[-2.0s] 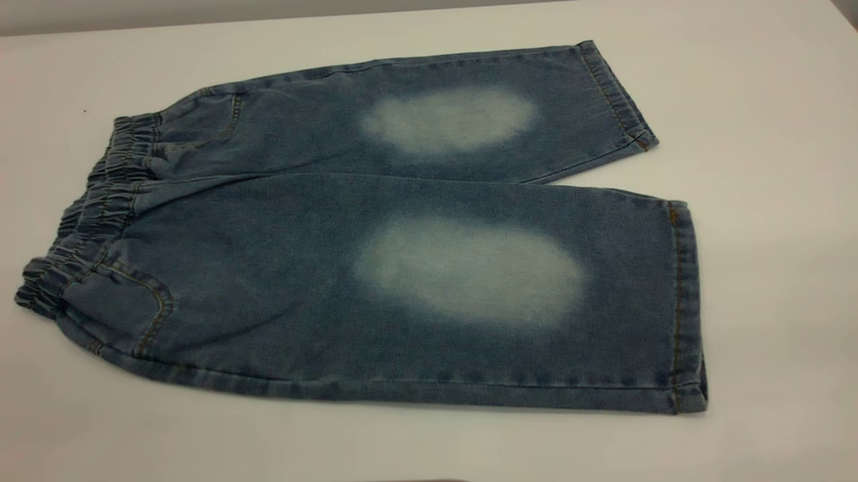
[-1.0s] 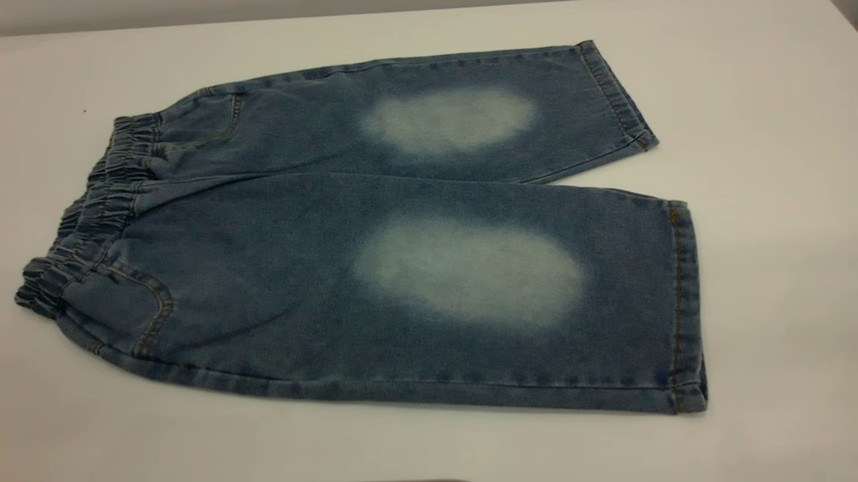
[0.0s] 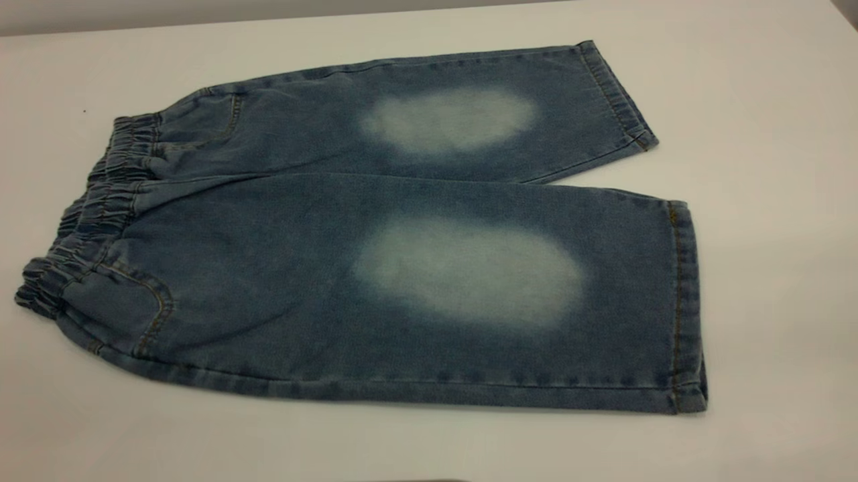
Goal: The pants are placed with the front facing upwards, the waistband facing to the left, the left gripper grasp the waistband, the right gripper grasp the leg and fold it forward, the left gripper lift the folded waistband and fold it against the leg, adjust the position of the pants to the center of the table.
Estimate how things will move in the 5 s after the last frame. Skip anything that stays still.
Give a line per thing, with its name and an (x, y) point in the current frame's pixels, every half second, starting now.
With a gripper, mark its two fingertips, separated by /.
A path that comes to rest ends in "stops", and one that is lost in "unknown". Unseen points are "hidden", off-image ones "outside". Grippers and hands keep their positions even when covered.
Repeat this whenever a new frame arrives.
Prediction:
robot's left gripper: outside outside outside outside (21, 230)/(84, 212) (22, 254)/(77, 236) (45, 277)/(97, 258) (66, 259)/(77, 256) (72, 185)/(82, 183) (75, 150)/(85, 147) (74, 145)/(85, 143)
robot's right gripper: outside outside outside outside (837, 46)/outside (837, 45)/outside (837, 44)/outside (819, 149)/outside (752, 285)/(810, 321) (673, 375)/(722, 415) (651, 406)/(698, 443)

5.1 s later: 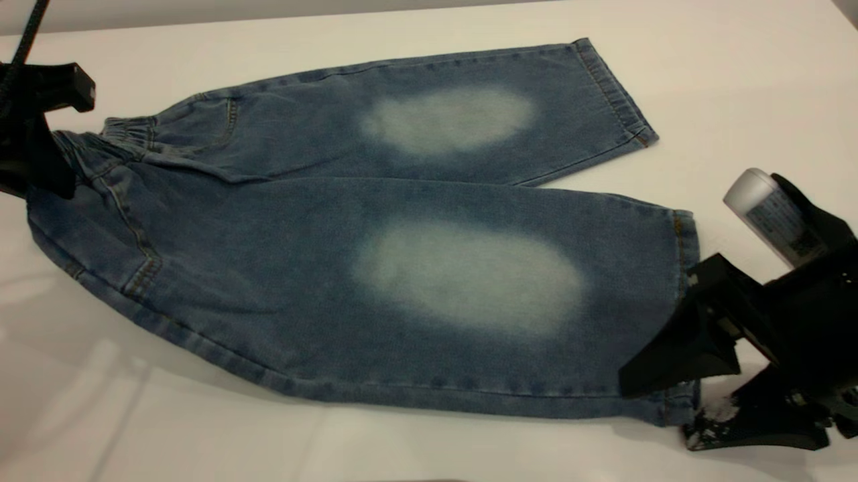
blue denim pants: (387, 230) (383, 226) (368, 220) (334, 205) (353, 159) (342, 124) (329, 115) (322, 113) stops
robot's left gripper: (74, 145)/(85, 143) (74, 148)/(85, 145) (73, 152)/(84, 150) (74, 170)/(85, 167) (103, 114)/(112, 107) (53, 35)/(57, 25) (6, 63)/(6, 53) (56, 74)/(56, 65) (78, 85)/(79, 76) (100, 53)/(109, 39) (95, 68)/(119, 19)
robot's right gripper: (641, 393)/(686, 430) (608, 338)/(642, 369) (622, 348)/(625, 351) (538, 165)/(539, 170) (515, 10)/(516, 15) (523, 32)/(524, 36) (520, 15)/(521, 19) (539, 28)/(540, 31) (529, 43)/(530, 47) (523, 33)/(528, 50) outside/(517, 27)

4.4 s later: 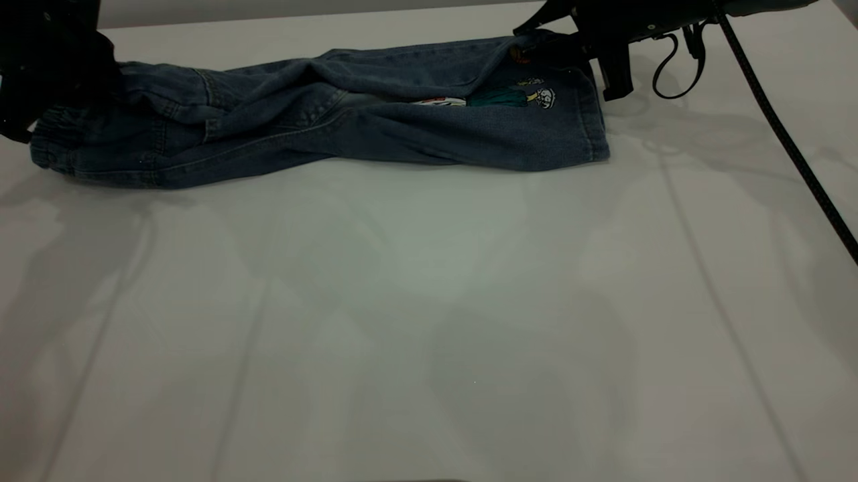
robot's left gripper: (94, 55)/(99, 45) (98, 64)/(126, 21) (85, 50)/(117, 5) outside/(4, 33) outside outside outside outside/(33, 151) (17, 203)/(48, 160) (45, 199)/(69, 156) (67, 186)/(77, 170)
robot's right gripper: (527, 39)/(530, 48) outside/(523, 36) outside/(494, 19) (462, 41)/(497, 64) (430, 120)/(470, 129) (430, 115)/(470, 124) (420, 102)/(461, 114) stops

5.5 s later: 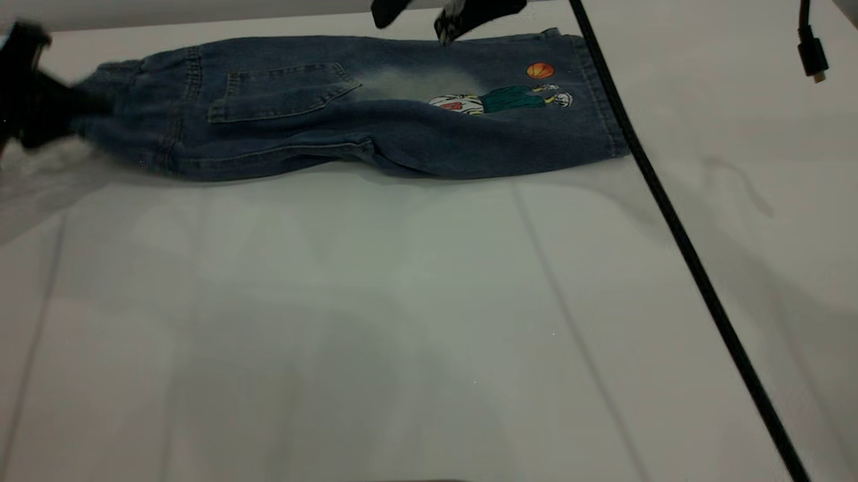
blue denim pants: (351, 107) (379, 96) (362, 105) (367, 118) (388, 123) (409, 129) (421, 137) (438, 139) (440, 139) (441, 142) (438, 157)
robot's left gripper: (87, 147)/(92, 140) outside outside outside outside outside (437, 62)/(456, 58) outside outside outside outside
robot's right gripper: (392, 14)/(433, 29) (368, 28)/(406, 42) (269, 115)/(310, 123) (351, 114)/(389, 115) outside outside outside outside outside (415, 117)/(453, 100) (431, 180)/(469, 164)

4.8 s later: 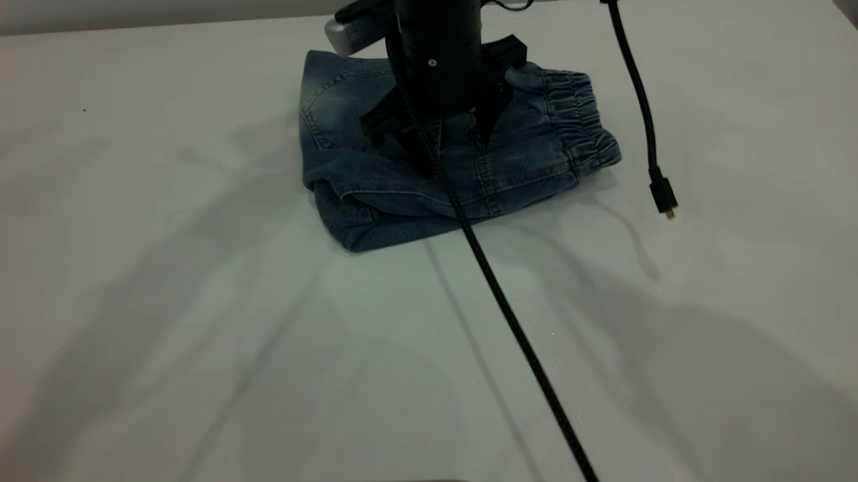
blue denim pants: (444, 145) (430, 174) stops
robot's right gripper: (432, 169)/(468, 150) (397, 201)/(442, 197) (388, 75)/(433, 67) outside outside outside outside outside outside outside outside

